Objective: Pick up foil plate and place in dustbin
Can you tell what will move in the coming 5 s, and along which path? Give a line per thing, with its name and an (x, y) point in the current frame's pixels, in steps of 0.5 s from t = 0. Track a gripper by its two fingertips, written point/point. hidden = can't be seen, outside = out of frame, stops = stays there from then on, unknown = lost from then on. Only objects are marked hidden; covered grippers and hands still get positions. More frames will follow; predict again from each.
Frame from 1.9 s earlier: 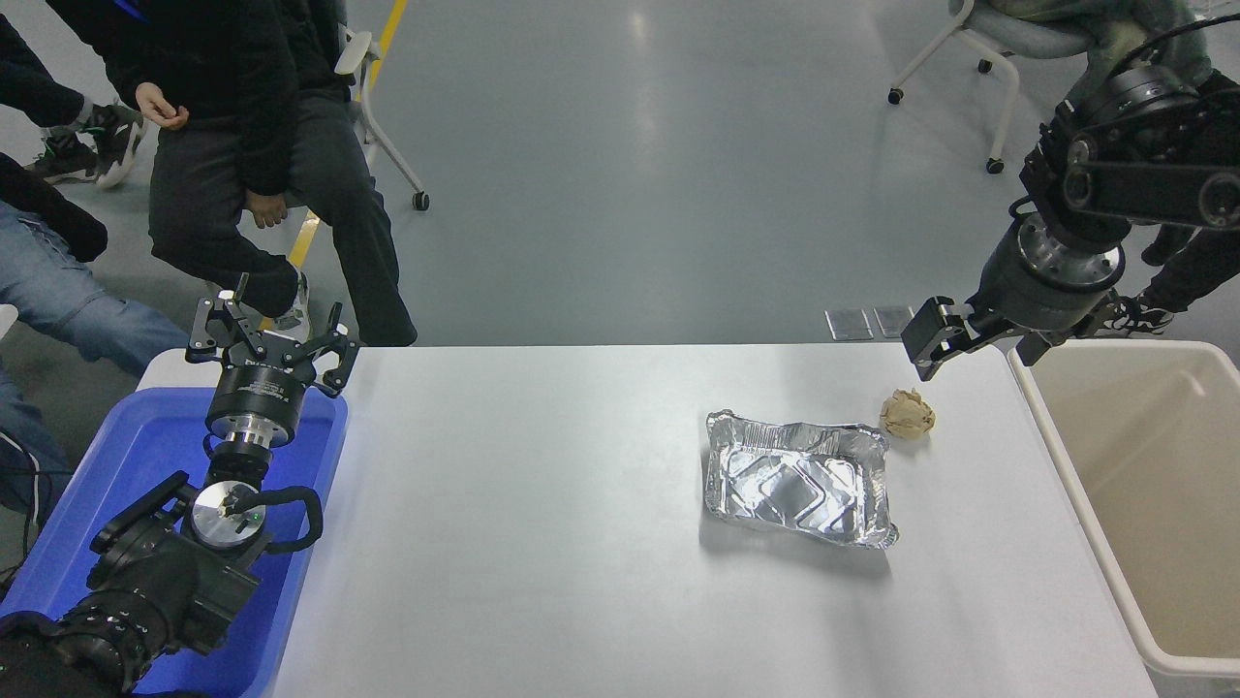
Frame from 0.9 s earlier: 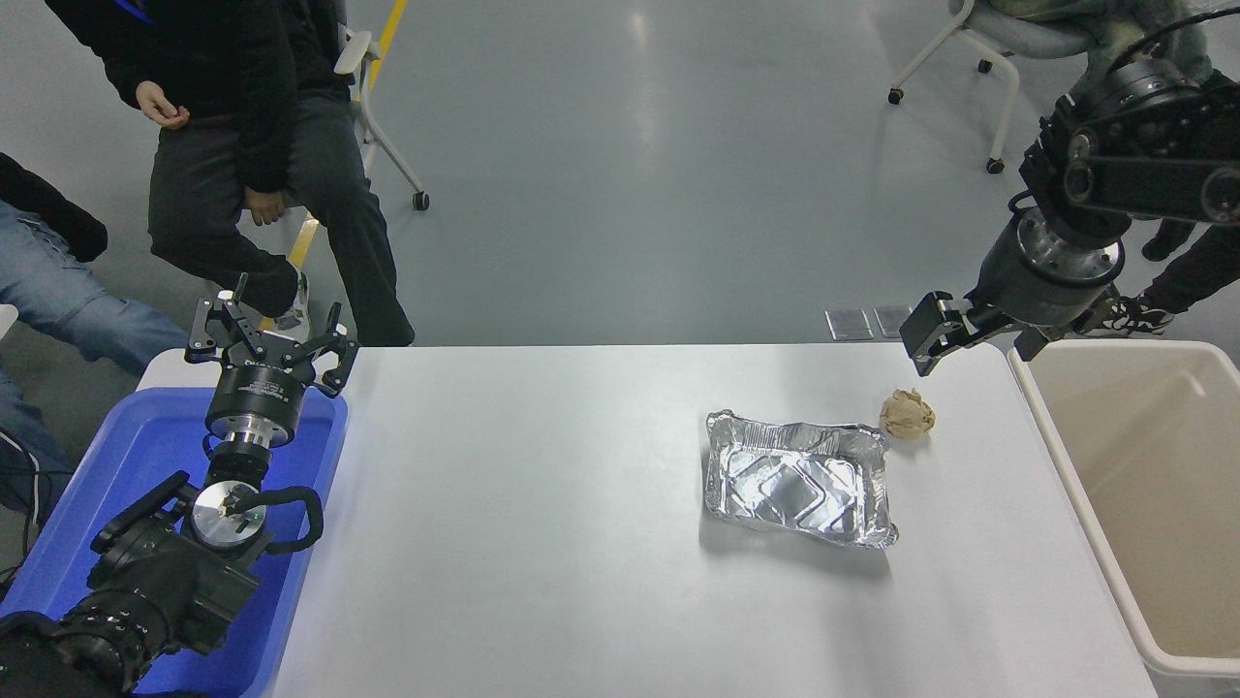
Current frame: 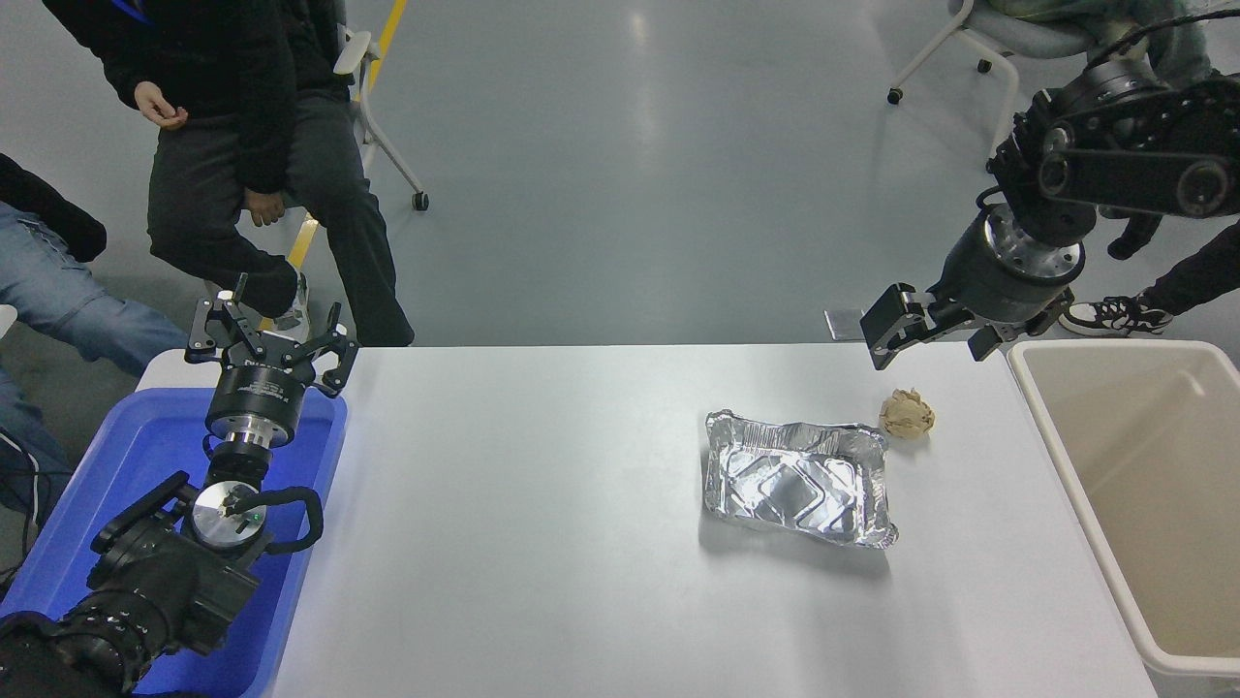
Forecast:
aluminium foil tray: (796, 481) (796, 481) (796, 481) (796, 481) (796, 481) (796, 481) (796, 481) (789, 481) (785, 476) (823, 437) (869, 402)
robot's right gripper: (884, 359)/(976, 352) (889, 394)/(979, 387) (857, 435)/(938, 436) (859, 455)/(936, 462) (865, 467)/(938, 480) (838, 480)/(909, 493) (852, 493)/(876, 498) (867, 495)/(867, 495) (865, 493)/(865, 493) (903, 445)/(903, 445) (972, 402)/(972, 402)

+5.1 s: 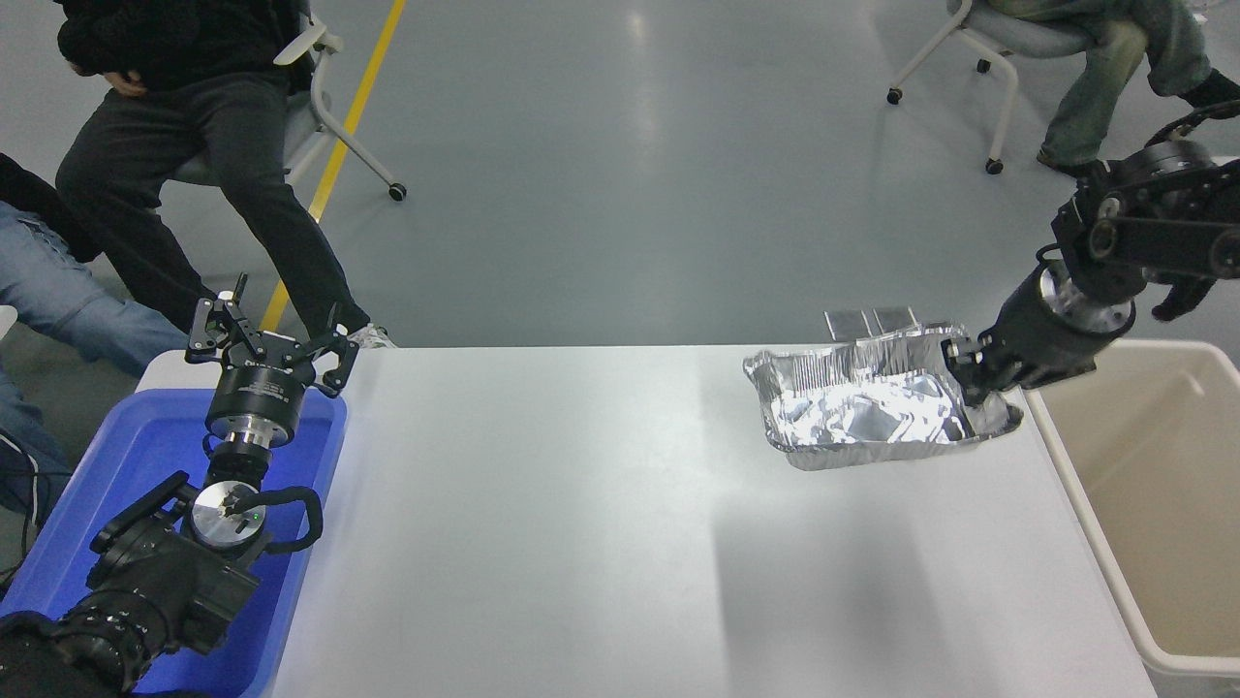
aluminium foil tray: (876, 397) (897, 290) (910, 219) (1004, 201) (1126, 226) (1216, 285) (1233, 370) (1214, 426) (1203, 452) (1152, 509) hidden
robot's right gripper: (977, 389)/(977, 389) (1006, 279)/(1006, 279) (1025, 214)/(1025, 214) (1093, 193)/(1093, 193) outside outside outside outside outside outside outside

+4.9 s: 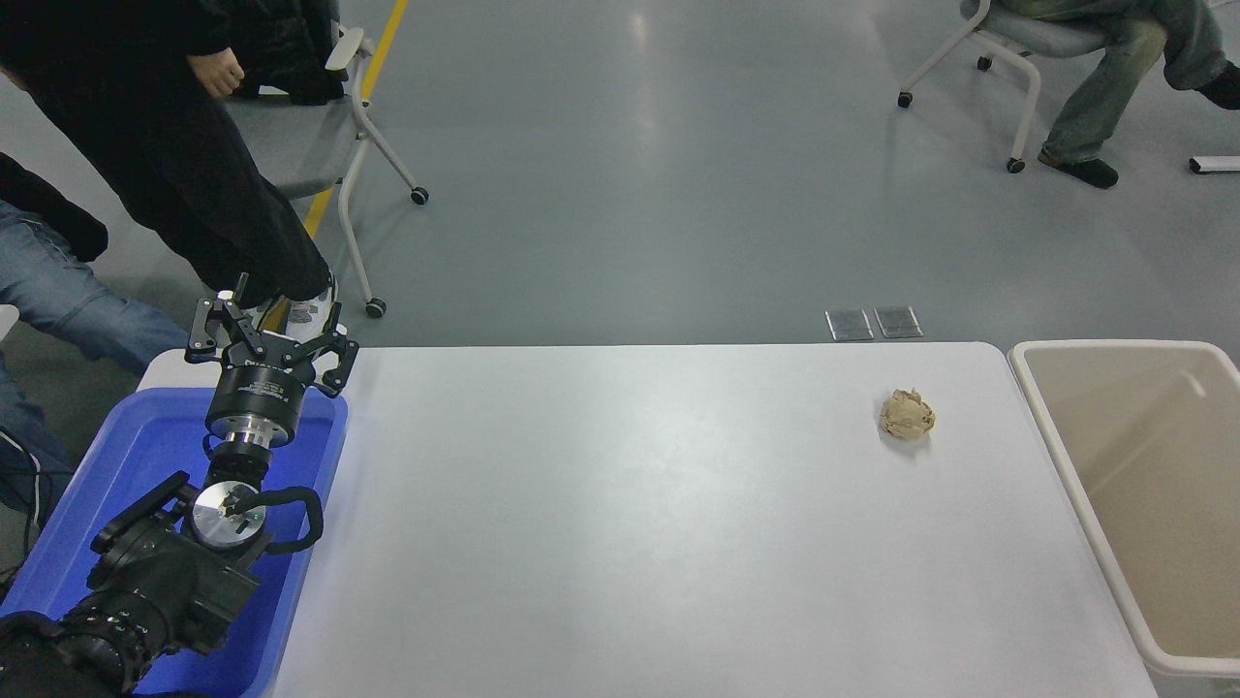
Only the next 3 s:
robot's right gripper: outside outside (1189, 431)/outside (1141, 466)/outside (1085, 438)/(1194, 454) (997, 391)/(1103, 397) (978, 334)/(1086, 341)

